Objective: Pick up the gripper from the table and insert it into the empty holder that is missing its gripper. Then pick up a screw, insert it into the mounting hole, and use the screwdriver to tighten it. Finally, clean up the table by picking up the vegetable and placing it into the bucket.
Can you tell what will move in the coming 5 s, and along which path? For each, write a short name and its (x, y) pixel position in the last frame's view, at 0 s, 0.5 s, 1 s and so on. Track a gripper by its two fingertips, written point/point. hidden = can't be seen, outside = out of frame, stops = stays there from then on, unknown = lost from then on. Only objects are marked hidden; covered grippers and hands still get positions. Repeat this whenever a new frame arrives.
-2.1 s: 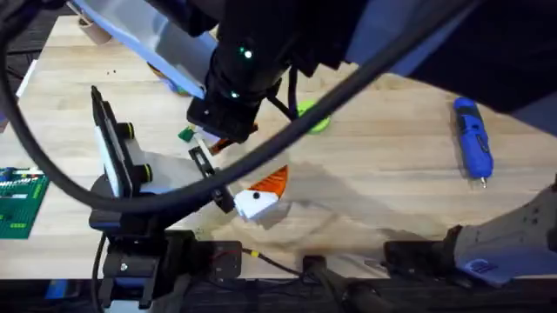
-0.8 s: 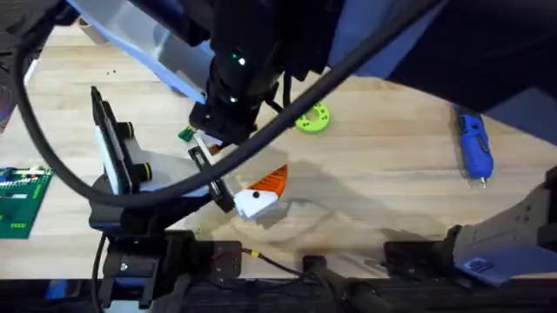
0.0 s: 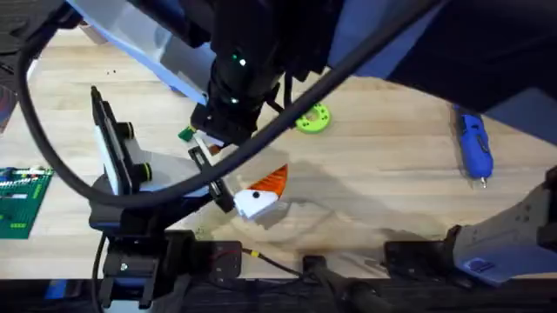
small black screw: hidden hidden hidden hidden hidden hidden hidden (217, 132) (225, 145) (230, 153) (230, 153)
left gripper: (258, 127)/(287, 164) (258, 127)/(287, 164) (258, 127)/(287, 165) (258, 127)/(287, 165) (258, 127)/(287, 165) (258, 127)/(287, 166) (258, 127)/(287, 166) (258, 127)/(287, 166) (265, 137)/(278, 154) (271, 143)/(272, 146) (271, 143)/(272, 146)
right gripper: (215, 134)/(218, 130) (215, 134)/(218, 130) (215, 134)/(218, 130) (214, 133)/(218, 129) (211, 136)/(221, 125) (208, 135)/(225, 114) (237, 87)/(262, 60) outside (481, 83)/(535, 98) (475, 91)/(526, 104) (465, 106)/(511, 113)

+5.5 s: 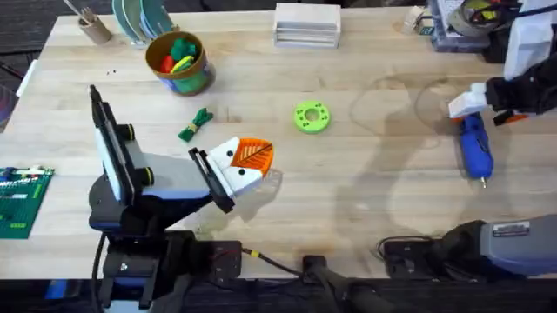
blue electric screwdriver: (473, 140) (473, 140) (473, 139) (469, 137) (474, 114) (499, 75) (432, 42) (298, 21) (220, 47) (205, 58) (203, 63)
right gripper: (454, 121)/(496, 123) (445, 125)/(489, 128) (449, 126)/(487, 128) (452, 122)/(483, 127) (461, 95)/(490, 100) (490, 45)/(520, 48) (426, 15)/(451, 11) (287, 3)/(314, 1) (189, 28)/(231, 2) (171, 48)/(213, 15) (171, 63)/(208, 30)

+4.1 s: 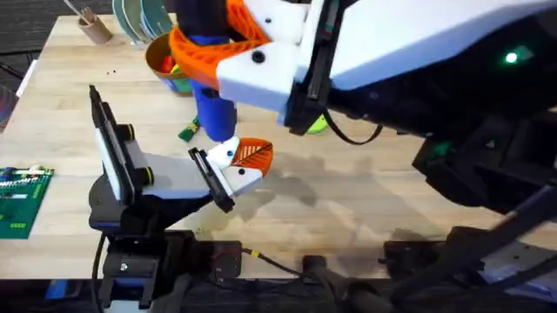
blue electric screwdriver: (207, 54) (205, 59) (203, 63) (201, 62) (200, 61) (216, 53) (258, 35) (301, 17) (373, 45) (369, 70) (368, 68)
right gripper: (171, 35)/(218, 3) (171, 51)/(212, 18) (171, 64)/(208, 31) (171, 65)/(207, 32) (170, 66)/(205, 33) (187, 58)/(221, 29) (231, 37)/(263, 16) (275, 16)/(305, 3) (359, 53)/(366, 20) (358, 87)/(360, 56) (349, 93)/(360, 42)

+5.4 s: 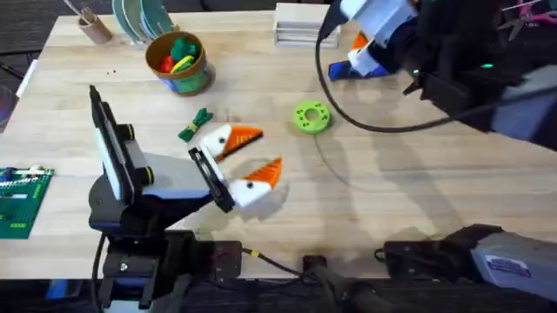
green toy vegetable bundle: (196, 124) (196, 124) hidden hidden (196, 124) (196, 124) (196, 124) (196, 124) (200, 126) (198, 120) (181, 78)
small black screw: (222, 140) (217, 132) (198, 116) hidden hidden hidden hidden hidden hidden hidden hidden
left gripper: (263, 133)/(281, 157) (258, 127)/(287, 166) (243, 104)/(281, 147) (210, 102)/(252, 134) (177, 100)/(222, 120) (169, 106)/(214, 121) (173, 111)/(217, 126) (178, 115)/(221, 130) (191, 121)/(215, 129) (194, 117)/(204, 120) (177, 75)/(187, 79)
right gripper: (351, 70)/(359, 36) (369, 22)/(381, 0) (350, 9)/(370, 0) (348, 21)/(363, 7) (346, 34)/(356, 13) (345, 39)/(353, 16) (345, 39)/(353, 16) (345, 39)/(353, 16) (346, 46)/(356, 20) (346, 50)/(358, 23) (346, 50)/(358, 23)

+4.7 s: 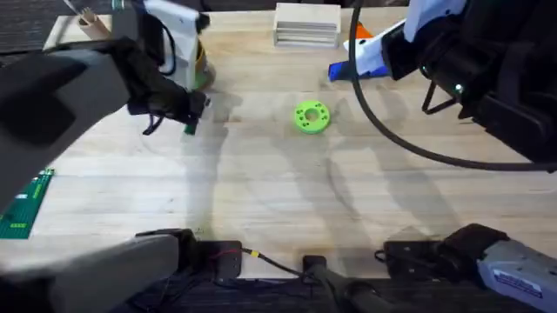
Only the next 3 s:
green toy vegetable bundle: (195, 116) (172, 52) (163, 46) (155, 46) (158, 49) hidden hidden
left gripper: (191, 112)/(201, 116) (168, 50)/(178, 54) (159, 45)/(169, 48) (151, 45)/(162, 47) (147, 48)/(173, 50) (136, 47)/(187, 50) (135, 47)/(188, 50)

